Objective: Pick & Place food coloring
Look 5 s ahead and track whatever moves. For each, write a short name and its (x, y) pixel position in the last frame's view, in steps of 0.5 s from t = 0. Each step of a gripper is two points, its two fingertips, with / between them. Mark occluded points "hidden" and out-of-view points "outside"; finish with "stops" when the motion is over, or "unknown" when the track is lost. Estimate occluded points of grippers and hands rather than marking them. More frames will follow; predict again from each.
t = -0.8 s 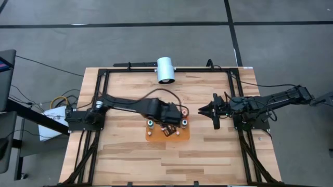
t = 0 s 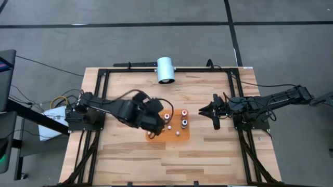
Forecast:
robot's left gripper: (155, 106)/(157, 110) (160, 113)/(162, 116) (145, 101)/(146, 104) (130, 95)/(132, 97) (127, 97)/(128, 99) (127, 97)/(129, 99) (121, 93)/(122, 95) (124, 97)/(125, 99) (123, 97)/(124, 98) (125, 103)/(126, 105) (129, 115)/(129, 118)
robot's right gripper: (198, 112)/(199, 110) (200, 120)/(199, 118) (199, 117)/(199, 114) (204, 111)/(203, 109) (205, 116)/(205, 114) (216, 114)/(215, 112) (215, 116)/(214, 114) (215, 116)/(214, 114) (215, 119)/(214, 117) (214, 120)/(213, 117) (215, 124)/(214, 121)

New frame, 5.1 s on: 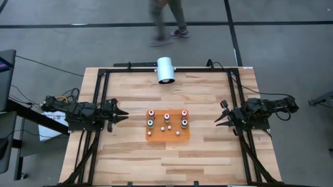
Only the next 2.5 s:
robot's right gripper: (216, 125)/(214, 122) (212, 116)/(212, 113) stops

